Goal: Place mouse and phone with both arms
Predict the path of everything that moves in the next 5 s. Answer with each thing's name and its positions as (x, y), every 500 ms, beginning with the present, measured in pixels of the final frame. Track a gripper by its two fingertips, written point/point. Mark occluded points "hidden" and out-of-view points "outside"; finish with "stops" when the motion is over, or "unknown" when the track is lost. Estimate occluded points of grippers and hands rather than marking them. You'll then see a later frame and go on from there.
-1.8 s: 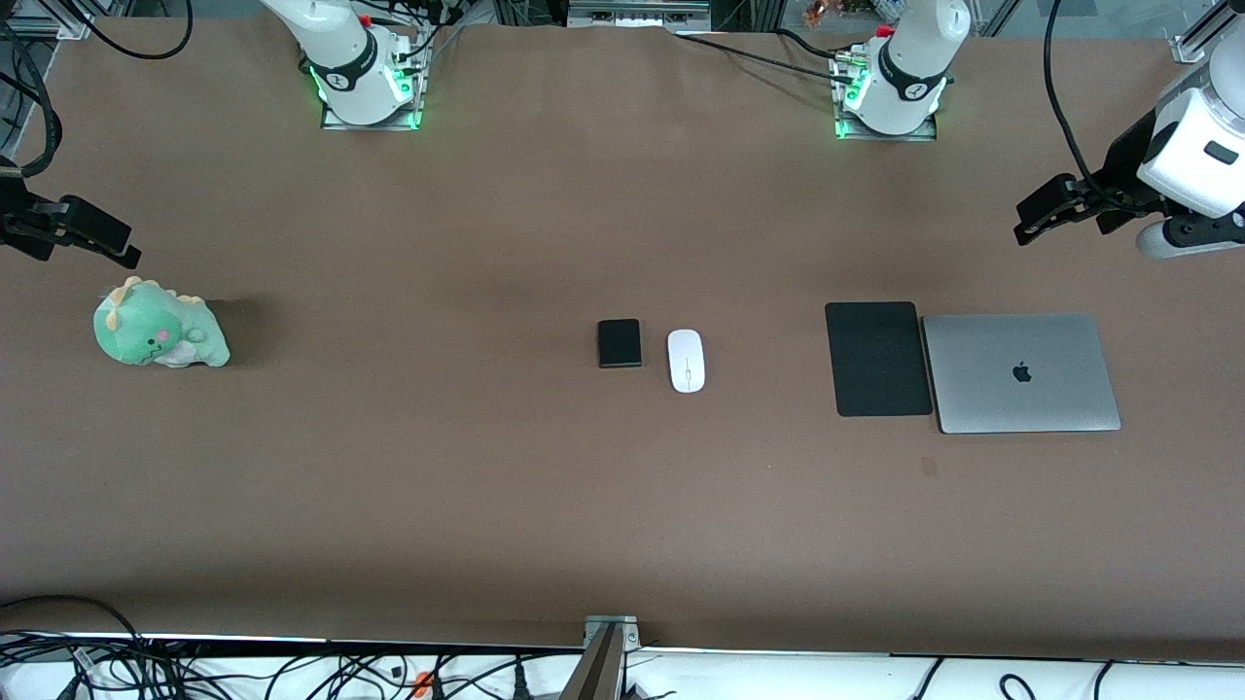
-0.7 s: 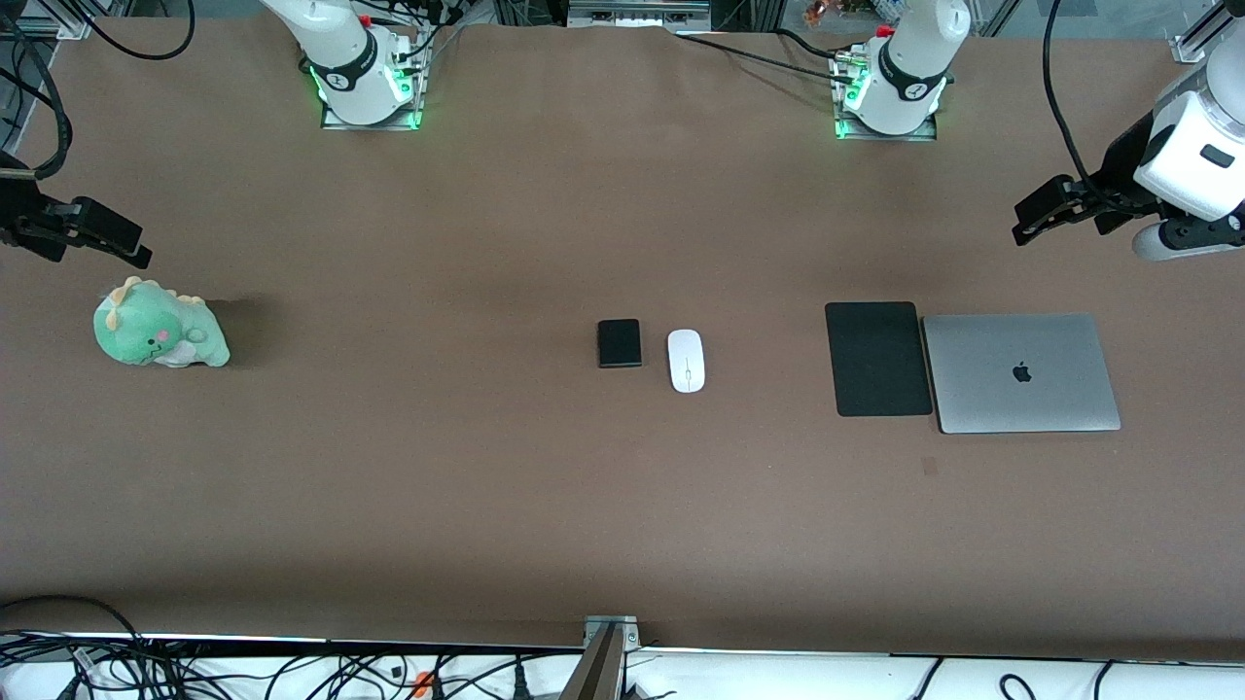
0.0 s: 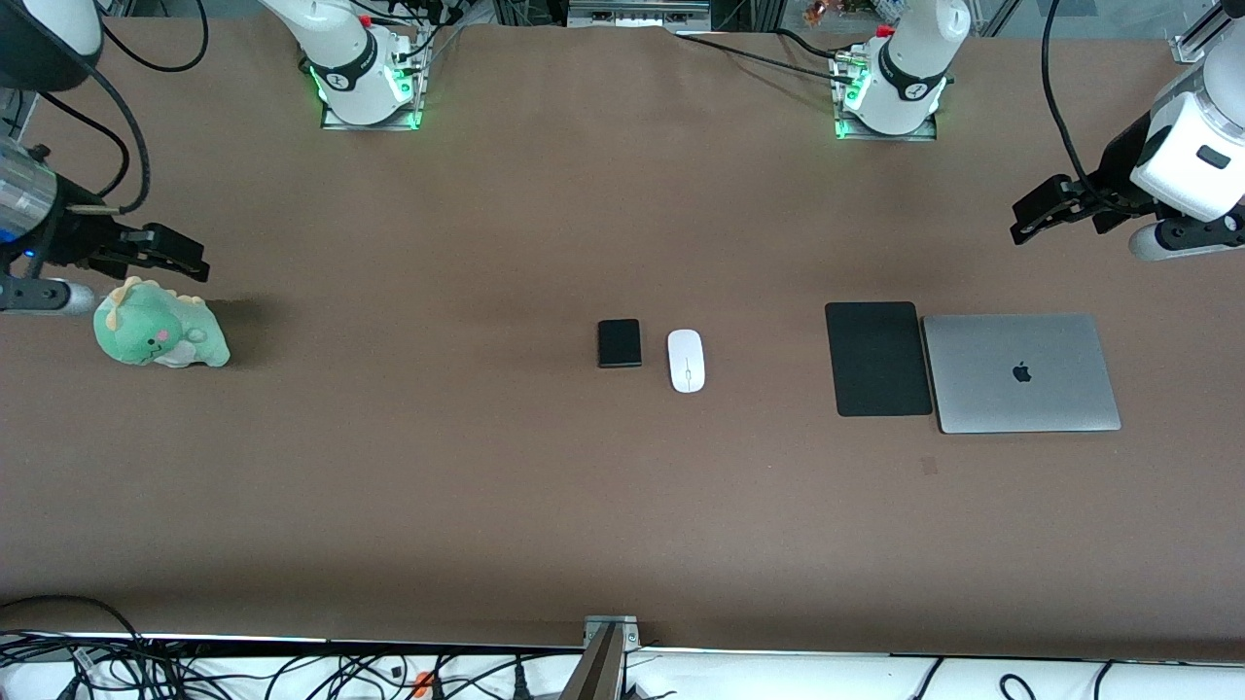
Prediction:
robot's left gripper: (1017, 236)/(1093, 225) (1012, 235)/(1087, 224) (997, 244)/(1072, 235) (976, 256)/(1049, 245) (943, 280)/(1013, 271) stops
robot's right gripper: (126, 272)/(202, 275) (173, 292)/(244, 293) (262, 327)/(329, 329) (363, 338)/(426, 347) (471, 338)/(529, 350) (549, 337)/(602, 344) (592, 338)/(644, 336) (592, 352)/(641, 347) (597, 353)/(646, 346) (599, 354)/(643, 347) (586, 358)/(627, 353)

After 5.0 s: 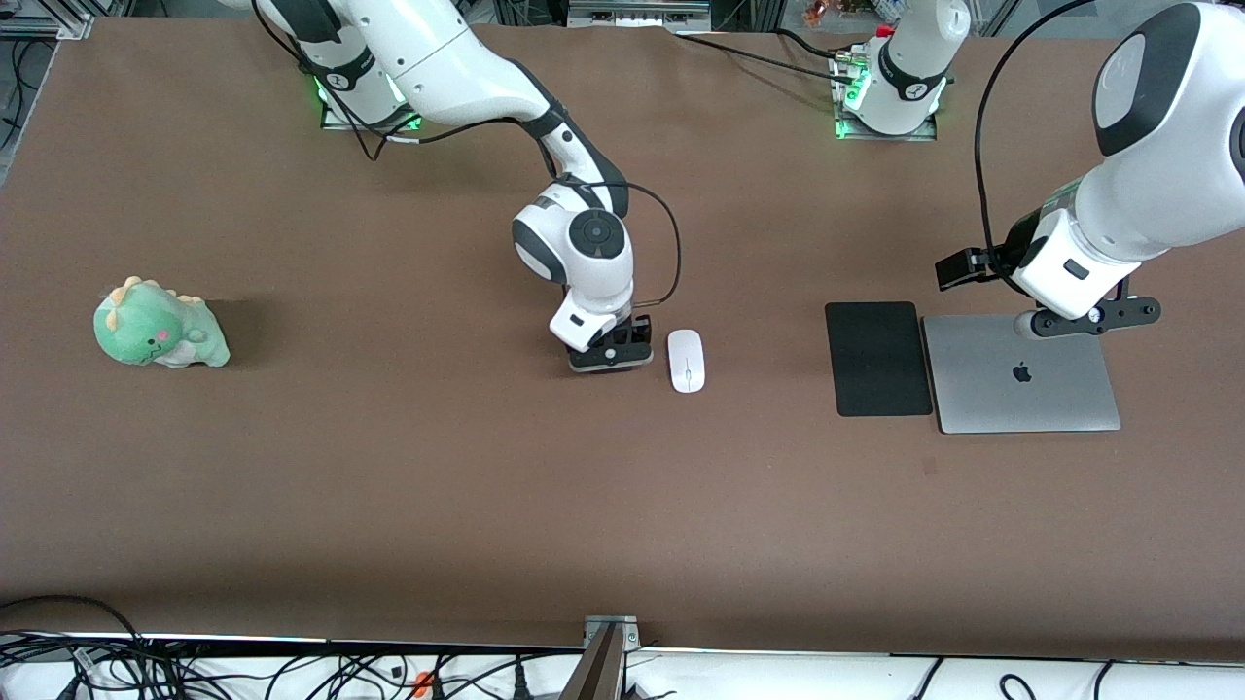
black phone: (617, 344) (554, 373) (400, 410) (353, 394) (314, 374) (281, 358) stops
robot's left gripper: (943, 282)/(1012, 273) (924, 282)/(992, 274) (821, 339)/(881, 328) (726, 343)/(781, 331) (670, 337)/(721, 328) (651, 342)/(699, 336) (657, 346)/(706, 343) (658, 346)/(707, 343) (658, 348)/(707, 345) (664, 351)/(699, 349) (678, 359)/(710, 356)
robot's right gripper: (587, 358)/(628, 353) (522, 381)/(566, 371) (371, 412)/(418, 406) (274, 409)/(321, 408) (251, 371)/(294, 371) (261, 361)/(303, 362) (267, 366)/(308, 366) (258, 369)/(309, 367) (228, 370)/(284, 366) (182, 330)/(243, 324) (110, 289)/(179, 280)

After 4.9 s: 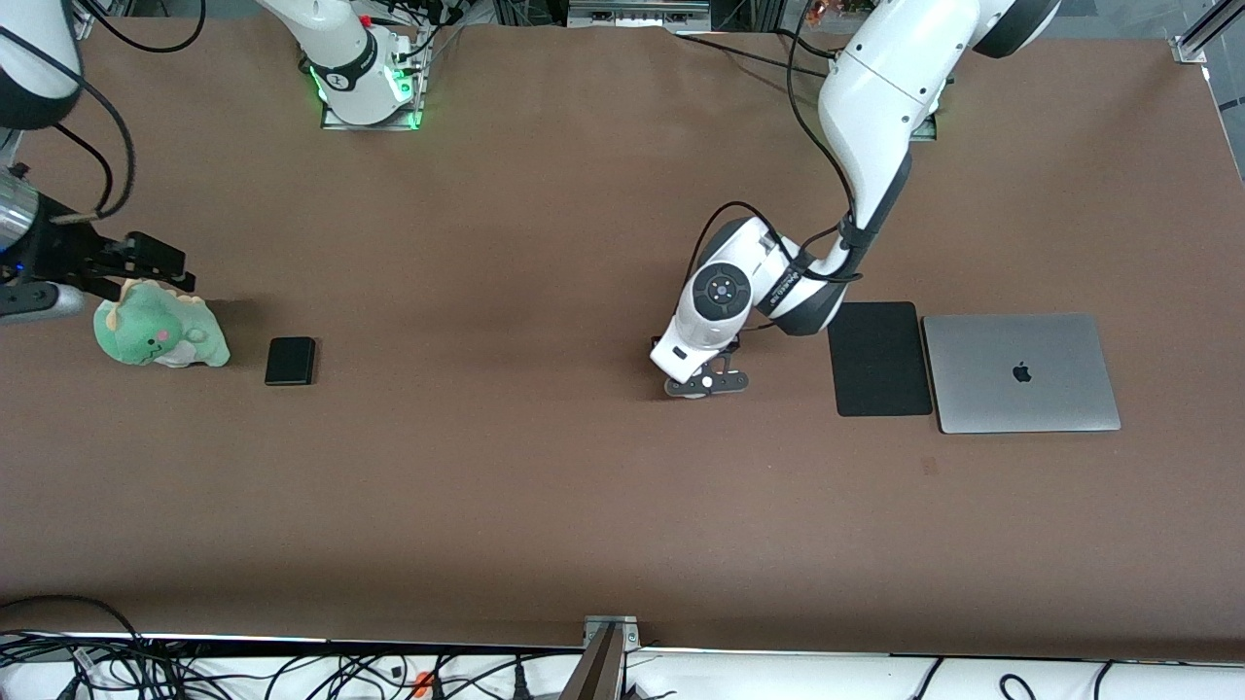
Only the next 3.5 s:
robot's left gripper: (671, 356)/(703, 353) (750, 376)/(783, 372) (822, 350)/(855, 349) (867, 340)/(898, 341) (859, 338)/(905, 339) (892, 348)/(947, 350) (972, 312)/(1043, 312) (1025, 274)/(1107, 272)
robot's right gripper: (123, 295)/(191, 287) (50, 247)/(125, 240) (29, 219)/(108, 213) stops

